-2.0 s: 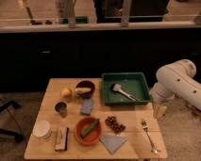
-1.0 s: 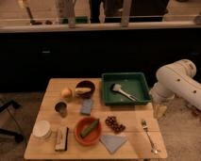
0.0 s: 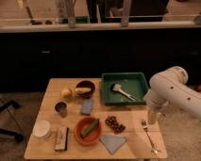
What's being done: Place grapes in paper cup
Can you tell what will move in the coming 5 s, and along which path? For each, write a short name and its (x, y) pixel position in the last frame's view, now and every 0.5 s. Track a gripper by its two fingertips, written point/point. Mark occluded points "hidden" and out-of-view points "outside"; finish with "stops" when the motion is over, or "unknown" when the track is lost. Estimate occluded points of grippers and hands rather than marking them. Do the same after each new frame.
robot's right gripper: (150, 123)/(143, 100) (141, 126)/(135, 103) (138, 129)/(132, 106) (132, 131)/(125, 108) (127, 133)/(121, 110) (125, 135)/(119, 112) (123, 137)/(117, 114) (120, 137)/(114, 115) (119, 137)/(113, 115) stops

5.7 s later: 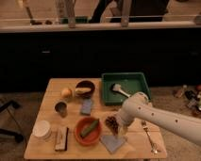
robot's right gripper: (119, 137)/(113, 116) (118, 137)/(113, 117) (119, 137)/(113, 117) (119, 137)/(113, 117) (118, 137)/(113, 118) (118, 138)/(113, 118) (117, 136)/(113, 120) (117, 135)/(114, 122) (116, 130)/(115, 127) (116, 128)/(116, 127) (117, 127)/(117, 125)

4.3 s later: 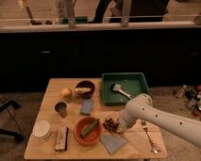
bunch of dark red grapes: (112, 126) (112, 126) (112, 125) (112, 123) (108, 121) (102, 120) (97, 119) (90, 121) (80, 121) (74, 122) (66, 124)
robot's right gripper: (117, 128)/(116, 127) (117, 127)/(117, 125) (117, 126)/(116, 124) (117, 125)/(116, 123) (113, 123)/(112, 121) (107, 122)/(106, 120) (102, 121)/(101, 119) (95, 122)/(95, 120) (86, 122)/(85, 120) (80, 123)/(79, 121) (74, 124)/(73, 122)

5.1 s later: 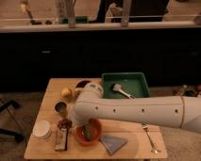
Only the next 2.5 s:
bunch of dark red grapes: (65, 124) (62, 125) (57, 126) (54, 128) (51, 129) (49, 129)
robot's right gripper: (72, 125)/(71, 123) (68, 126)/(67, 124) (64, 127)/(62, 125) (60, 128)/(59, 126) (58, 128)/(57, 127) (55, 127)/(54, 125)

